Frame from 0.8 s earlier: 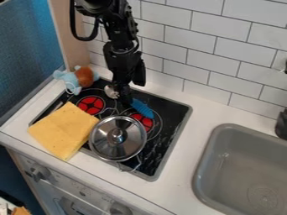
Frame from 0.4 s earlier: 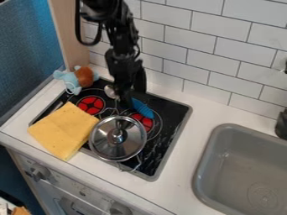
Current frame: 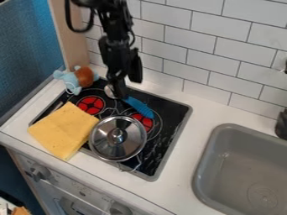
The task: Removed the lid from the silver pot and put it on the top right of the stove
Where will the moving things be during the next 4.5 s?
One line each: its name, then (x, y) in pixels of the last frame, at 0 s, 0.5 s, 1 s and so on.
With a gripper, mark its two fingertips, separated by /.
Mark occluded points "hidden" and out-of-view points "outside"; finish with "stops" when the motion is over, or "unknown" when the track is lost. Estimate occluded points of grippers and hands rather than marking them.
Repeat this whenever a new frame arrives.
round silver lid: (117, 138) (117, 138) (117, 138) (117, 138) (118, 137) (121, 136) (131, 126) (150, 114) (167, 114) (184, 113)
black robot gripper: (122, 98)/(136, 82) (119, 120)/(137, 98) (105, 140)/(123, 115) (110, 146)/(125, 127) (115, 145)/(125, 135) (119, 141)/(126, 136) (130, 130)/(137, 125) (148, 119)/(155, 114) (166, 118)/(171, 113) (183, 117)/(187, 112)

